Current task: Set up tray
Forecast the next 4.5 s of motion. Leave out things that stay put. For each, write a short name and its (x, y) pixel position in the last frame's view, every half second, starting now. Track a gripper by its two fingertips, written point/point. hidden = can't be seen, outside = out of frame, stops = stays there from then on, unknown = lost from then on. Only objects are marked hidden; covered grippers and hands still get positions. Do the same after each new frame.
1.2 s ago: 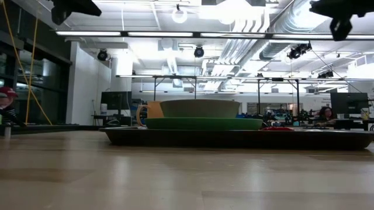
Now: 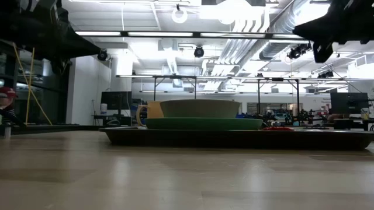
robot's left gripper: (100, 50)/(100, 49) (100, 61)/(100, 60) (97, 68)/(97, 66) (96, 72)/(96, 71) stops
robot's right gripper: (294, 28)/(294, 29) (296, 26)/(295, 27) (306, 17)/(306, 18) (294, 39)/(293, 40) (289, 48)/(289, 49) stops

